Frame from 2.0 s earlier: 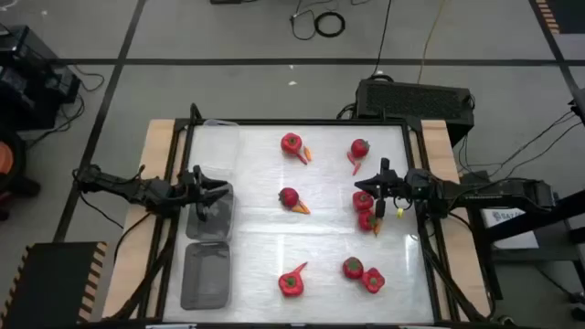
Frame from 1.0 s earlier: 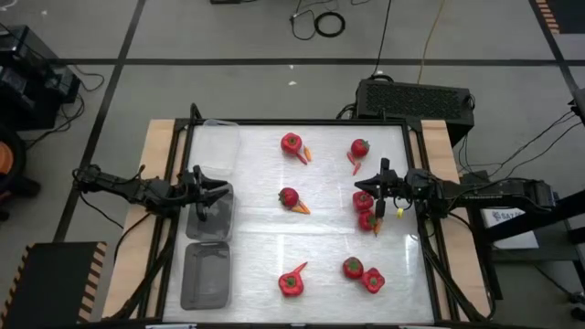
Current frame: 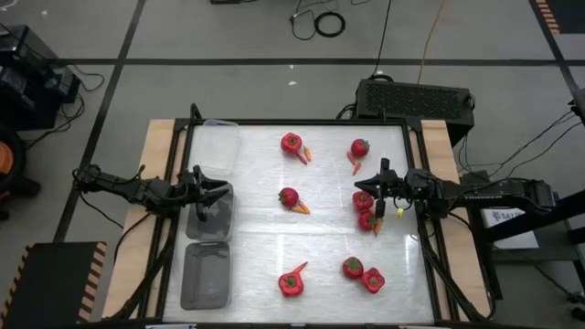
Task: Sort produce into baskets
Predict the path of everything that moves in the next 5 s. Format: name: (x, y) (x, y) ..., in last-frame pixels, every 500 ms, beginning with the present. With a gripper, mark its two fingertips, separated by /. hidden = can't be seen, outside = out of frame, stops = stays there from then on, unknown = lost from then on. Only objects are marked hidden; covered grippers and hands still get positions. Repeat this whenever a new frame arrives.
robot's left gripper: (228, 184)/(229, 192) (228, 184)/(229, 192) (228, 184)/(229, 191) (226, 180)/(227, 186) (218, 165)/(219, 173) (225, 151)/(229, 166) (257, 148)/(260, 174) (292, 161)/(291, 183) (297, 180)/(292, 198) (295, 186)/(293, 204) (293, 188)/(292, 205)
robot's right gripper: (354, 184)/(354, 184) (354, 184)/(354, 184) (354, 184)/(354, 183) (354, 182)/(354, 181) (355, 172)/(355, 168) (356, 169)/(356, 157) (349, 187)/(348, 169) (360, 202)/(361, 185) (359, 206)/(361, 189) stops

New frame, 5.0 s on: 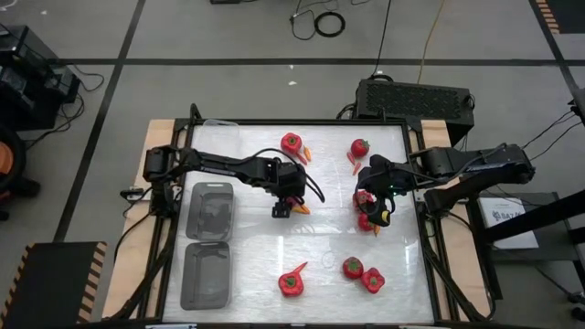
red strawberry: (289, 196) hidden hidden (284, 196) (284, 196) (284, 196) (273, 180) (249, 149) (226, 130) (218, 128) (210, 127)
robot's left gripper: (293, 188)/(292, 205) (292, 190)/(290, 207) (285, 185)/(285, 202) (284, 180)/(284, 202) (283, 184)/(281, 205) (283, 187)/(281, 204) (273, 177)/(273, 194) (247, 138)/(252, 153) (219, 132)/(228, 142) (212, 123)/(224, 130) (205, 122)/(217, 130)
robot's right gripper: (356, 207)/(357, 190) (356, 208)/(357, 191) (352, 208)/(352, 191) (351, 208)/(352, 191) (351, 208)/(352, 191) (351, 207)/(352, 189) (348, 202)/(350, 184) (333, 197)/(336, 179) (305, 190)/(309, 174) (300, 176)/(307, 161) (300, 176)/(307, 161)

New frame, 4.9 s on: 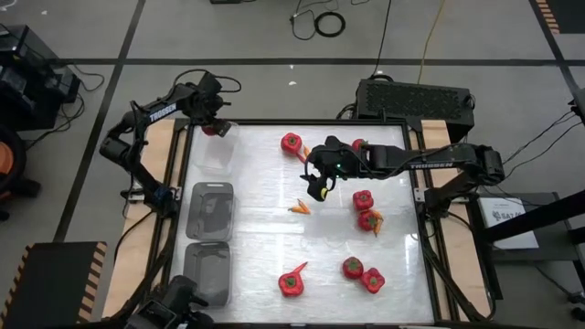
robot's left gripper: (207, 123)/(219, 130) (202, 122)/(215, 129) (202, 124)/(217, 133) (204, 116)/(219, 126) (242, 129)/(252, 145) (267, 149)/(272, 168) (268, 151)/(272, 171) (267, 152)/(272, 171) (269, 148)/(273, 168) (253, 142)/(260, 160) (245, 138)/(252, 157)
robot's right gripper: (300, 176)/(307, 161) (301, 177)/(307, 162) (301, 177)/(307, 162) (311, 173)/(318, 158) (354, 171)/(366, 162) (359, 201)/(374, 190) (354, 215)/(375, 205) (355, 220)/(377, 213) (357, 222)/(378, 216) (359, 224)/(377, 219) (354, 225)/(369, 221)

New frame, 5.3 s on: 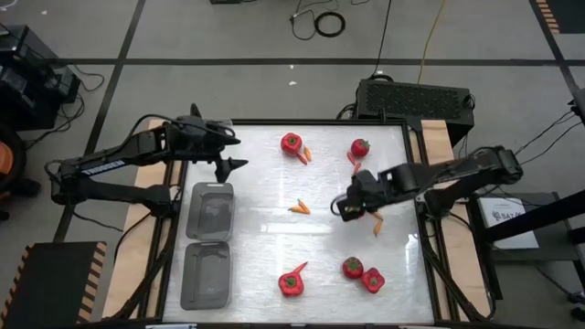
red strawberry: (358, 207) (314, 162) (266, 139) (232, 133) (225, 137) (226, 137) (237, 132) (251, 120) (259, 113) stops
robot's left gripper: (240, 142)/(247, 161) (235, 151)/(243, 169) (230, 157)/(238, 174) (220, 161)/(229, 176) (220, 161)/(229, 176) (218, 142)/(229, 157) (221, 118)/(231, 122) (237, 113)/(240, 114) (253, 112)/(254, 114) (260, 111)/(260, 115) (261, 114)/(260, 117)
robot's right gripper: (346, 210)/(360, 205) (308, 167)/(320, 160) (259, 143)/(268, 135) (227, 139)/(236, 130) (218, 144)/(226, 134) (220, 146)/(227, 134) (239, 134)/(244, 118) (258, 119)/(264, 102) stops

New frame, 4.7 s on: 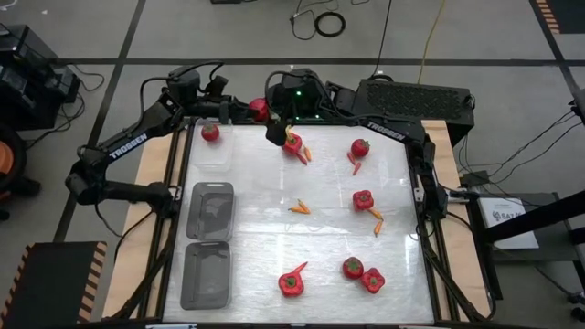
red strawberry: (260, 110) (259, 111) (250, 120) (242, 130) (222, 138) (208, 145) (205, 148) (206, 151) stops
robot's left gripper: (260, 112)/(260, 116) (261, 114)/(260, 118) (259, 120)/(261, 125) (244, 129)/(251, 137) (214, 128)/(225, 138) (204, 143)/(216, 152) (199, 141)/(214, 152) (198, 138)/(212, 150) (223, 125)/(237, 136) (246, 130)/(258, 143) (246, 130)/(258, 143)
robot's right gripper: (254, 120)/(260, 103) (254, 123)/(259, 105) (254, 130)/(261, 107) (279, 147)/(284, 126) (296, 149)/(302, 129) (305, 148)/(311, 128) (308, 146)/(315, 127) (317, 144)/(324, 125) (336, 130)/(348, 114) (346, 141)/(365, 135) (351, 143)/(370, 141)

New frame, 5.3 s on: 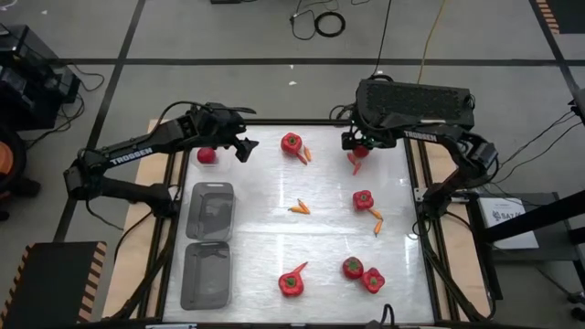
red strawberry: (360, 148) (351, 138) (341, 128) (325, 122) (283, 131) (242, 139) (222, 145) (220, 150) (221, 150) (220, 155) (218, 158)
robot's left gripper: (246, 130)/(258, 143) (246, 130)/(258, 143) (242, 135)/(254, 147) (225, 146)/(237, 160) (203, 145)/(218, 157) (194, 141)/(209, 154) stops
robot's right gripper: (352, 145)/(371, 145) (354, 149)/(370, 149) (344, 135)/(359, 135) (309, 117)/(323, 116) (267, 128)/(280, 123) (226, 139)/(237, 132) (216, 148)/(227, 141) (214, 153)/(224, 143) (215, 153)/(225, 143) (214, 156)/(225, 143) (220, 155)/(231, 142)

